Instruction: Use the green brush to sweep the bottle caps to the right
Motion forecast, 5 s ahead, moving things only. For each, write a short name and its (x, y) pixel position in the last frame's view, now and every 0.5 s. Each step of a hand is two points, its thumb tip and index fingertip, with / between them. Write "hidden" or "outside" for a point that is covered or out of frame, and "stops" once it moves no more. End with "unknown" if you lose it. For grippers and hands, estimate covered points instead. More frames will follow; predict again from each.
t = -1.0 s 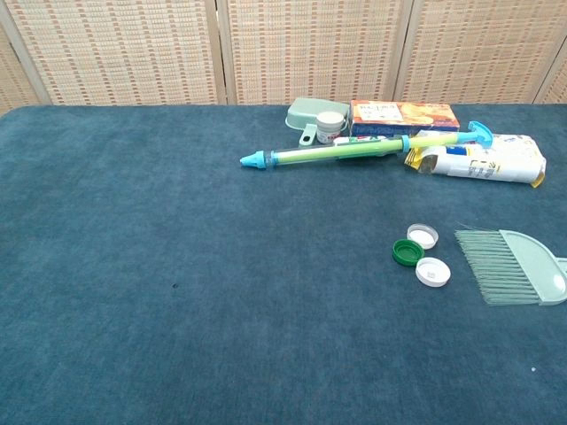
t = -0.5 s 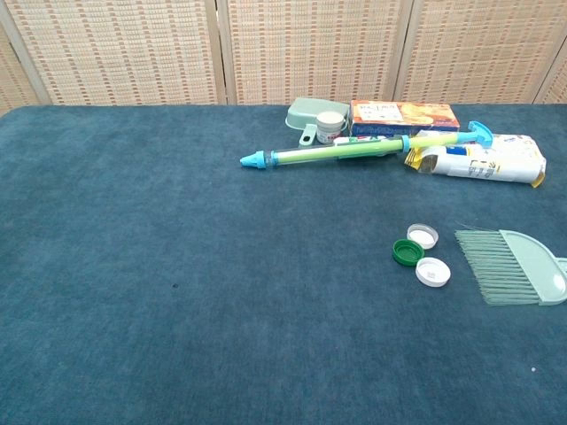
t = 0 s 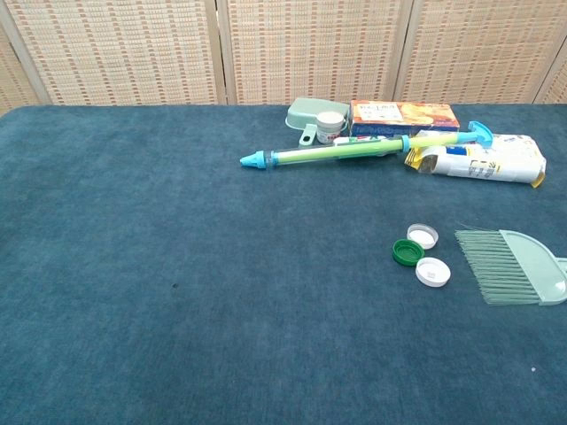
green hand brush: (520, 267) (520, 267) (521, 269) (520, 266) (511, 247) (469, 195) (408, 213) (409, 228) (456, 223) (537, 212) (549, 197)
white bottle cap: (432, 272) (432, 272) (432, 272) (432, 272) (432, 272) (432, 272) (432, 272) (432, 272) (470, 267) (530, 270) (550, 273)
five-fingered robot hand: outside (565, 280)/(563, 248) (565, 278)/(562, 253) (565, 274)/(560, 249) (561, 244)/(548, 218) (531, 170)/(490, 137) (445, 158)/(412, 134) (436, 174)/(407, 150) (482, 175)/(454, 151) (546, 171)/(537, 147) (565, 156)/(565, 133)

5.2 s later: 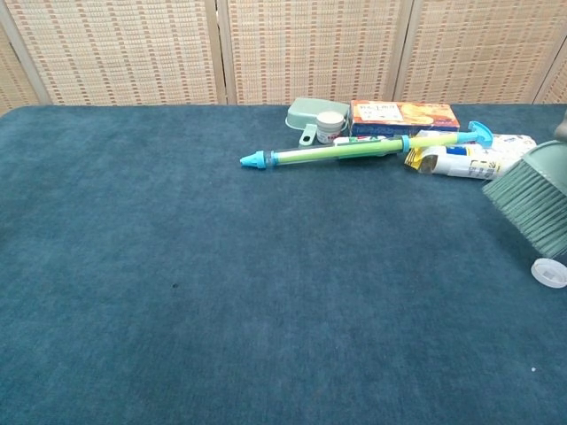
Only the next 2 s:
green hand brush: (540, 191) (536, 232) hidden (555, 221) (491, 258)
five-fingered robot hand: (565, 149)/(563, 126) (565, 193)/(551, 169) outside outside (525, 271)/(496, 240)

